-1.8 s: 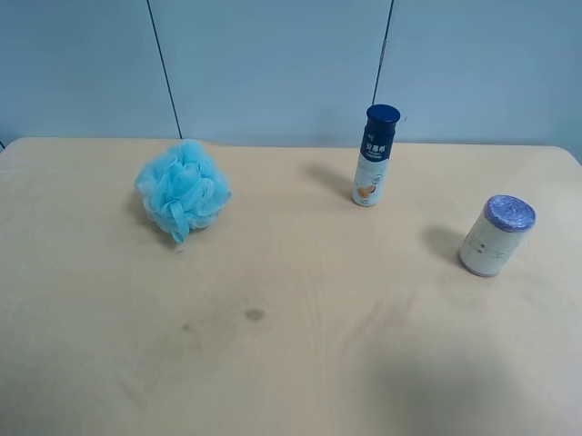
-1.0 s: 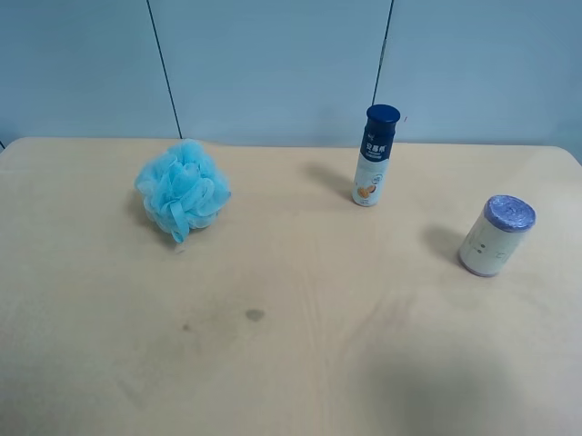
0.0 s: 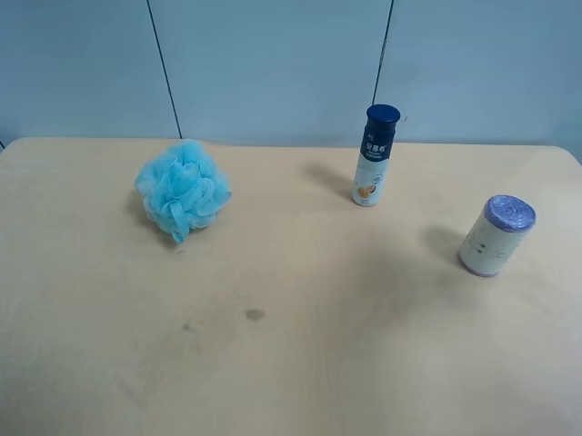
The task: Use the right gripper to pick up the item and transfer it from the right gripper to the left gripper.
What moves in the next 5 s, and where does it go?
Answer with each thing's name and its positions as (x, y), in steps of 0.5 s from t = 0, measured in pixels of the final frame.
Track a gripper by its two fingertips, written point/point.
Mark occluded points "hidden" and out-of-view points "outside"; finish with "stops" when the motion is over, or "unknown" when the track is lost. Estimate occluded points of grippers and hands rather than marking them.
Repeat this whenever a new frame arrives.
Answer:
white roll with purple ends: (497, 236) (497, 236) (497, 236) (497, 236) (497, 236) (497, 236) (497, 236) (502, 236) (505, 234) (491, 221) (476, 208)
right gripper: outside (525, 180)/(580, 180) (507, 201)/(580, 200) (487, 215)/(569, 213) (482, 223)/(556, 221) (479, 229)/(545, 228) (476, 236)/(533, 235) (482, 238)/(531, 236) (486, 235)/(530, 235) (473, 219)/(517, 225) (460, 203)/(503, 215)

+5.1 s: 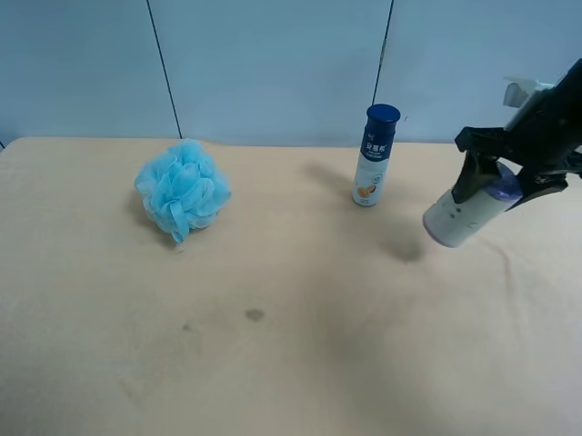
white roll with purple ends: (473, 205) (422, 194) (387, 175) (363, 169) (344, 178) (336, 181) (335, 179) (323, 180) (306, 175) (302, 169) (300, 162)
left gripper: outside outside outside outside (56, 275)/(27, 283) (111, 245)/(78, 261) (170, 207)/(149, 240) (190, 191)/(186, 237) (219, 178)/(215, 221) (259, 158)/(251, 204) (291, 156)/(279, 200)
right gripper: (457, 199)/(500, 213) (415, 179)/(451, 202) (385, 154)/(414, 184) (362, 148)/(389, 180) (344, 156)/(372, 187) (336, 160)/(366, 189) (335, 158)/(364, 187) (324, 159)/(352, 188) (308, 154)/(335, 183) (304, 147)/(331, 179) (301, 138)/(329, 171)

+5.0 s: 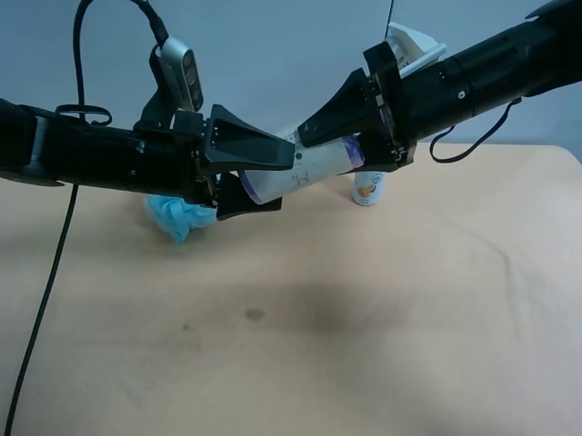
white roll with purple ends: (300, 162) (299, 162) (297, 162) (296, 158) (296, 158) (287, 149) (288, 150) (289, 150) (287, 148) (287, 150) (289, 160)
left gripper: (294, 156)/(281, 200) (304, 161)/(290, 201) (313, 166)/(299, 203) (315, 175)/(303, 203) (315, 175)/(303, 203) (303, 165)/(295, 195) (300, 164)/(292, 195) (289, 159)/(282, 191) (287, 155)/(280, 187) (287, 143)/(279, 180) (287, 121)/(280, 170)
right gripper: (301, 137)/(328, 170) (299, 139)/(326, 170) (298, 140)/(325, 171) (297, 141)/(324, 170) (297, 141)/(324, 170) (289, 132)/(316, 162) (290, 133)/(317, 163) (292, 134)/(318, 164) (291, 134)/(317, 163) (290, 141)/(316, 168) (291, 157)/(319, 180)

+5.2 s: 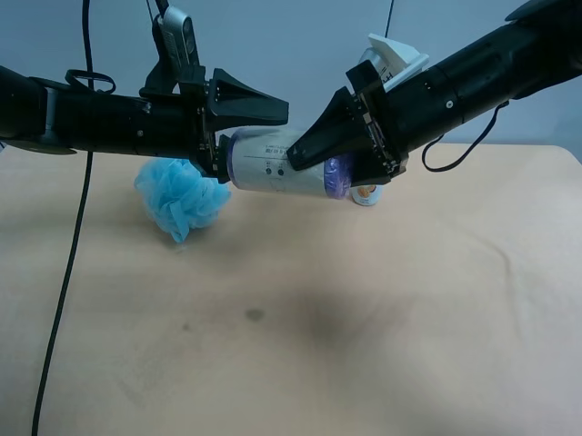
white roll with purple ends: (290, 163) (290, 163) (290, 163) (292, 166) (295, 171) (298, 189) (291, 205) (284, 209) stops
left gripper: (287, 114)/(280, 166) (287, 129)/(280, 164) (286, 133)/(279, 163) (287, 136)/(280, 166) (287, 141)/(280, 171) (283, 156)/(276, 183) (280, 171)/(268, 196) (276, 175)/(264, 199) stops
right gripper: (291, 162)/(319, 184) (290, 161)/(319, 184) (291, 162)/(320, 184) (293, 165)/(322, 188) (303, 169)/(335, 189) (359, 174)/(408, 174) (447, 157)/(505, 143) (532, 146)/(580, 137) (580, 195)/(580, 191) outside outside

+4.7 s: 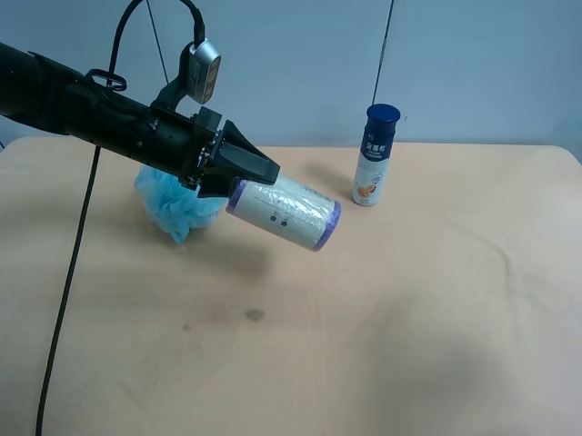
white roll with purple ends: (284, 210) (284, 210) (284, 210) (284, 211) (261, 212) (186, 208) (115, 202) (94, 203) (99, 217) (101, 227) (105, 229)
left gripper: (276, 175)/(264, 199) (276, 175)/(264, 199) (276, 175)/(264, 199) (276, 175)/(264, 199) (260, 178)/(244, 199) (197, 185)/(171, 194) (136, 186)/(103, 186) (114, 188)/(81, 187) (118, 202)/(87, 200) (120, 213)/(88, 209) (127, 209)/(80, 201)

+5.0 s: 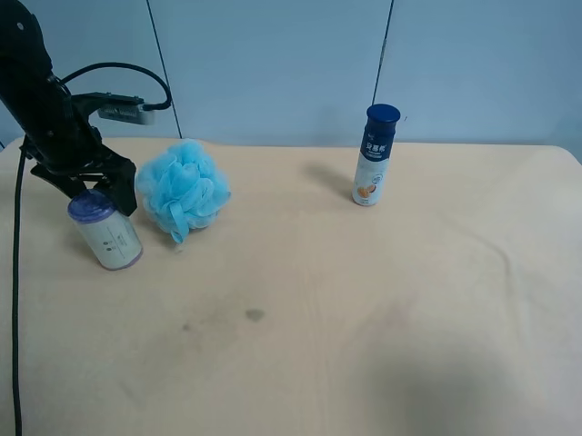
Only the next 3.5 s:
left gripper: (130, 213)/(84, 205) (88, 165)/(41, 150) (56, 129)/(9, 108) outside outside outside outside outside

